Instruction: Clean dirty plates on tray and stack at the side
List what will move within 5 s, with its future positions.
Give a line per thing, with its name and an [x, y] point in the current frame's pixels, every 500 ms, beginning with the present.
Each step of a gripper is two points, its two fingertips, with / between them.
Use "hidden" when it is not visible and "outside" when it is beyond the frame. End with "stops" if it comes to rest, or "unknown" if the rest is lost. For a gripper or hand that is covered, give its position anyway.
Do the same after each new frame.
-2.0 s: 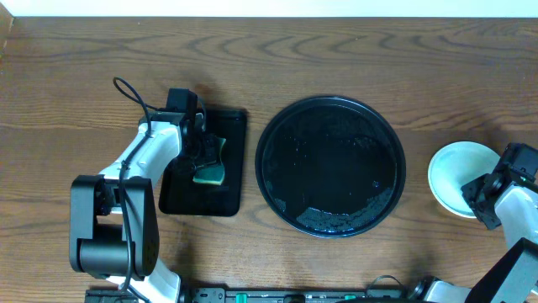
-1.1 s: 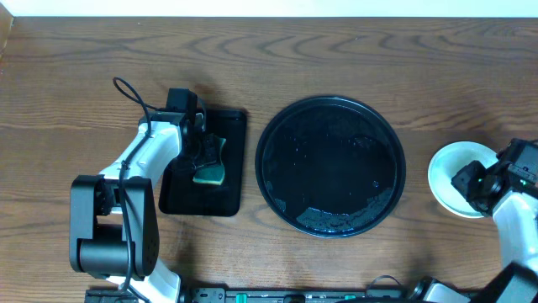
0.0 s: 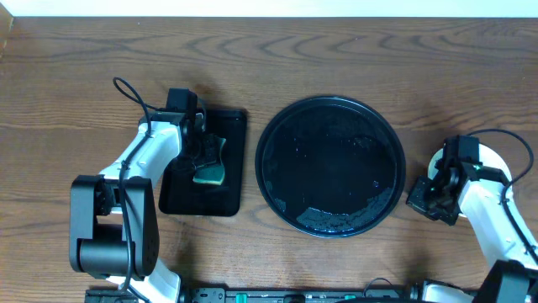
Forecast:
round black tray: [330, 166] [330, 166] [330, 165] [324, 163] [321, 162] stops
robot's left gripper: [196, 166]/[216, 161] [196, 166]/[216, 161] [196, 166]/[216, 161] [196, 166]/[216, 161] [196, 166]/[216, 161] [196, 166]/[216, 161] [192, 161]/[216, 155] [171, 137]/[202, 130] [144, 177]/[177, 166] [137, 174]/[171, 164] [137, 184]/[172, 173]
robot's right gripper: [417, 207]/[418, 208] [408, 206]/[409, 206] [402, 194]/[403, 194] [397, 187]/[397, 188] [396, 180]/[398, 181] [396, 179]/[400, 182] [394, 176]/[410, 184] [385, 123]/[427, 128] [386, 141]/[430, 144] [393, 170]/[438, 172] [396, 182]/[442, 185]

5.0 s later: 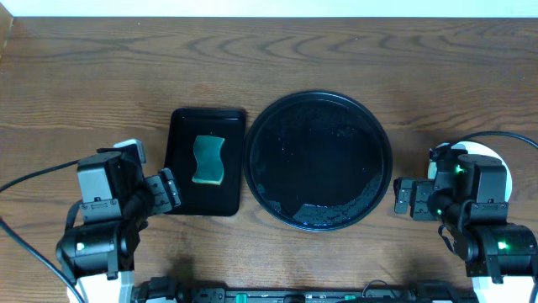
robot's left gripper: [137, 184]/[172, 173] [140, 185]/[174, 174] [141, 185]/[175, 174] [142, 186]/[175, 175] [142, 186]/[175, 175] [142, 186]/[175, 175] [142, 185]/[175, 175] [145, 185]/[179, 175] [138, 183]/[173, 173] [149, 186]/[183, 181] [145, 167]/[181, 165]
robot's right gripper: [396, 182]/[442, 185] [395, 183]/[442, 185] [396, 189]/[442, 191] [402, 165]/[450, 165] [392, 171]/[438, 169] stops

